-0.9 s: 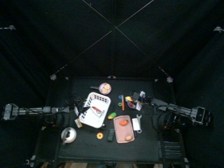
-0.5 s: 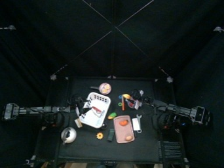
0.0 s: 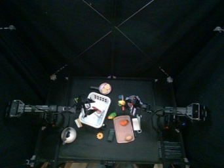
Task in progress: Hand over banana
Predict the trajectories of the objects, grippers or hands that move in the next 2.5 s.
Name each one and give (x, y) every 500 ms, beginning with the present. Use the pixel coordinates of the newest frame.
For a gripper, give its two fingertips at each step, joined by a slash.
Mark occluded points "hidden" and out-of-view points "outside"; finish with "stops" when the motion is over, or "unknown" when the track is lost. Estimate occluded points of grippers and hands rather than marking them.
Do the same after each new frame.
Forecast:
yellow toy banana: (122, 103) (116, 107) stops
left gripper: (97, 110)/(95, 102) (106, 109)/(104, 101) (108, 111)/(107, 102) (109, 113)/(109, 103) (113, 112)/(111, 102) (114, 112)/(111, 102)
right gripper: (121, 105)/(122, 101) (116, 109)/(117, 106) stops

